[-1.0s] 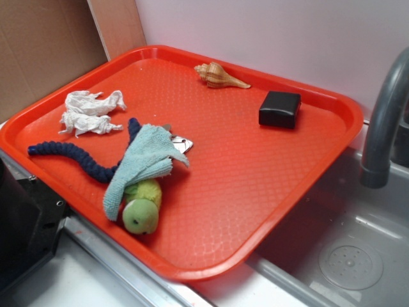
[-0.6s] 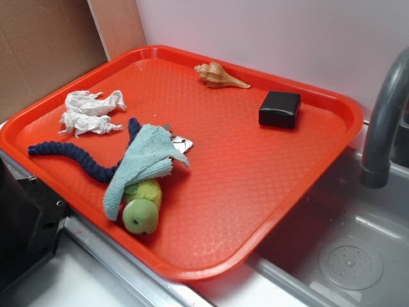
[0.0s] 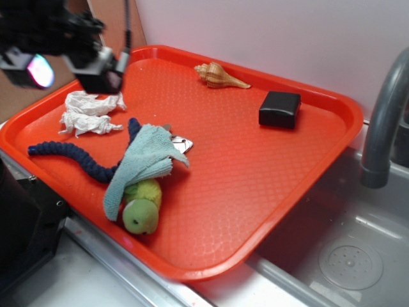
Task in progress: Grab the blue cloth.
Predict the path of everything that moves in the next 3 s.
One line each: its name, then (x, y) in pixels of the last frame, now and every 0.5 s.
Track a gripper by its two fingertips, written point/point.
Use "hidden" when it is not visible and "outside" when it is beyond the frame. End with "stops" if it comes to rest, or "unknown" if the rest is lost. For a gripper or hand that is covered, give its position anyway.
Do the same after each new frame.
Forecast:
light blue cloth: (144, 163) (144, 164) (143, 166) (140, 169) (132, 175) (108, 130) (96, 49)
dark blue rope: (91, 160) (91, 160) (91, 160) (92, 161) (97, 168) stops
robot's right gripper: (54, 91)/(110, 94) (113, 146)/(157, 147) (126, 154)/(166, 157) (135, 171)/(176, 176) (149, 182)/(168, 184) (128, 137)/(139, 139) (124, 42)/(134, 45)

